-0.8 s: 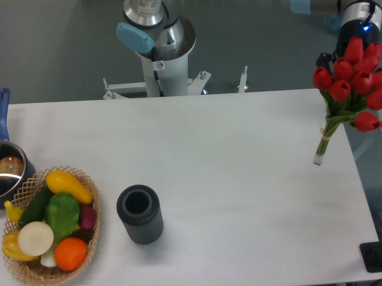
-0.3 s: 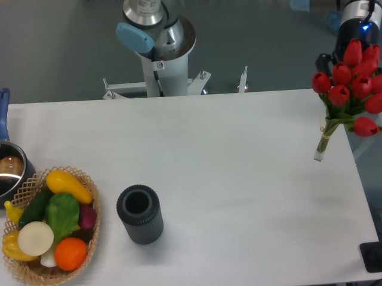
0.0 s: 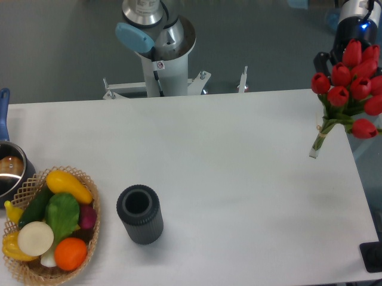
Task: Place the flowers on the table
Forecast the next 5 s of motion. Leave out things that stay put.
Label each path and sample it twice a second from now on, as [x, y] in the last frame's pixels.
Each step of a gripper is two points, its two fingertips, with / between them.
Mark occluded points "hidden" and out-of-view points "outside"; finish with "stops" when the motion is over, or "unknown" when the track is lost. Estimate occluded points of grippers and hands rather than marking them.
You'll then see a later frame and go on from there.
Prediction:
red tulip bouquet: [348, 95] [336, 117] [316, 141] [290, 160] [271, 171] [259, 179] [250, 184] [246, 186] [244, 187] stops
gripper: [349, 110]/[332, 106] [338, 121]/[323, 118] [319, 139]/[307, 137] [294, 150]/[283, 147] [278, 158]/[268, 155] [270, 166]/[260, 163] [260, 173]/[250, 170] [257, 178]/[247, 174] [260, 180]/[244, 173] [272, 181]/[243, 169] [296, 161]/[262, 153]

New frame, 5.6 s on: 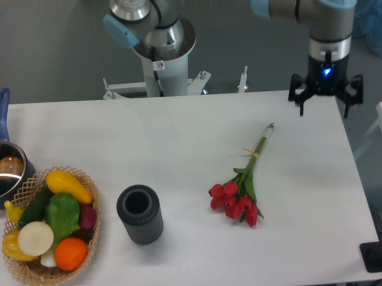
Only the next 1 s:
gripper: [345, 114]/[305, 113] [357, 59]/[319, 54] [360, 48]/[322, 43]

